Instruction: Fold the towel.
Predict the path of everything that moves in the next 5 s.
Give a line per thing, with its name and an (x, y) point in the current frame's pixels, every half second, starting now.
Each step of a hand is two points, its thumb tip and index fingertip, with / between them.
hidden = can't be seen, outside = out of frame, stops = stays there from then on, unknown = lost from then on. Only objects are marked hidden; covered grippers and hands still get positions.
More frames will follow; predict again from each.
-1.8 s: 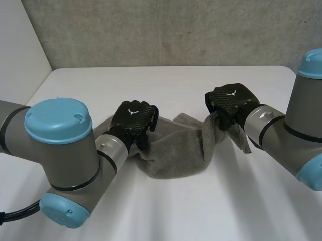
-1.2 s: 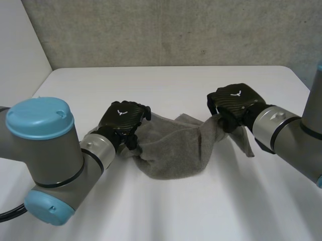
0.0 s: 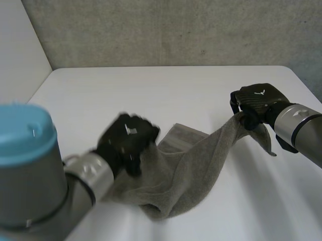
gray towel: (176, 170) (171, 171) (169, 132) (169, 100) (174, 111) (177, 127) (178, 127) (178, 126) (179, 128) (179, 126) (179, 114)
left hand: (136, 173)/(153, 141) (140, 149)/(152, 126) (130, 111)/(139, 84) (121, 102)/(129, 77) (115, 141)/(127, 119) (112, 161)/(125, 139) (108, 155)/(121, 133) (105, 152)/(117, 131) (100, 153)/(112, 132) (94, 150)/(105, 129) (77, 124)/(89, 100)
right hand: (249, 127)/(236, 112) (245, 136)/(232, 123) (250, 85)/(239, 66) (246, 84)/(233, 65) (239, 136)/(225, 119) (238, 163)/(226, 146) (237, 167)/(228, 148) (243, 156)/(234, 139) (262, 147)/(251, 129) (275, 137)/(264, 118) (291, 108)/(279, 88)

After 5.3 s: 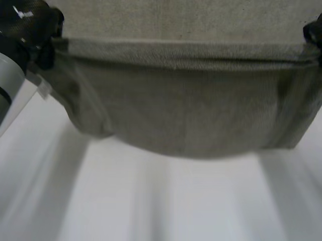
gray towel: (180, 95) (171, 81) (161, 101) (173, 125) (176, 126) (182, 132) (181, 133) stops
left hand: (47, 67)/(58, 36) (69, 38)/(76, 13) (78, 103)/(85, 82) (81, 137)/(91, 115) (76, 137)/(87, 114) (77, 138)/(88, 115) (70, 135)/(81, 111) (72, 137)/(83, 113) stops
right hand: (320, 63)/(308, 40) (274, 43)/(261, 18) (253, 111)/(239, 92) (249, 157)/(235, 138) (261, 169)/(247, 150) (262, 172)/(245, 152) (264, 172)/(248, 149) (250, 190)/(235, 164) (251, 187)/(237, 166) (256, 182)/(242, 167) (259, 183)/(243, 164)

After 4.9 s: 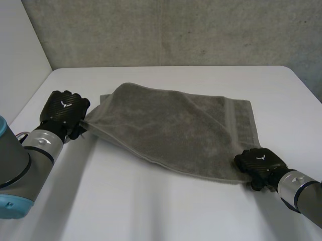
gray towel: (181, 132) (175, 122) (177, 130) (182, 140) (179, 135) (173, 127) (170, 121) (170, 118) (172, 119) (179, 140) (181, 136)
left hand: (73, 138)/(84, 114) (71, 133)/(82, 108) (50, 146)/(68, 113) (82, 133)/(97, 111) (86, 140)/(100, 119) (83, 151)/(97, 131) (76, 158)/(91, 138) (66, 159)/(81, 138) (50, 142)/(65, 117) (50, 143)/(67, 119) (86, 116)/(95, 98)
right hand: (256, 187)/(241, 168) (272, 161)/(257, 139) (312, 139)/(290, 114) (281, 127)/(266, 110) (273, 132)/(260, 115) (271, 142)/(258, 123) (272, 147)/(259, 126) (278, 144)/(266, 124) (293, 141)/(277, 118) (312, 145)/(287, 127) (272, 121)/(258, 105)

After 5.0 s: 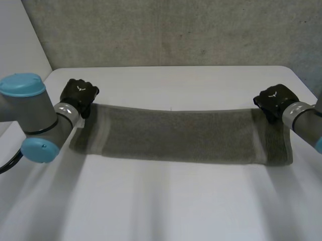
gray towel: (181, 136) (182, 135) (183, 135) (184, 135) (187, 137) (190, 139) (183, 142) (182, 142) (181, 142) (178, 141) (173, 141)
left hand: (86, 116)/(95, 98) (88, 128)/(100, 100) (91, 139)/(105, 101) (93, 148)/(108, 102) (91, 146)/(106, 100) (90, 143)/(103, 97) (89, 143)/(102, 95) (100, 139)/(116, 91) (173, 159)/(198, 114) (152, 156)/(165, 112) (130, 151)/(132, 108)
right hand: (272, 121)/(258, 105) (274, 132)/(259, 108) (275, 144)/(259, 112) (271, 150)/(255, 112) (247, 136)/(230, 101) (222, 122)/(206, 90) (172, 133)/(152, 106) (209, 145)/(186, 105) (229, 173)/(211, 131) (230, 168)/(216, 136) (219, 165)/(206, 143)

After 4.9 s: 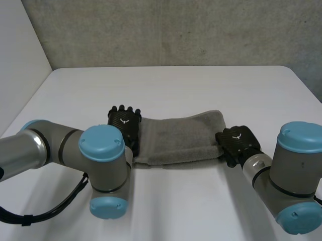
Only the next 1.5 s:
gray towel: (176, 141) (162, 143) (154, 144) (156, 145)
left hand: (135, 153)/(138, 111) (107, 144)/(105, 98) (102, 144)/(100, 96) (133, 157)/(137, 112)
right hand: (231, 165)/(219, 141) (172, 168)/(157, 151) (150, 164)/(134, 142) (184, 148)/(170, 106)

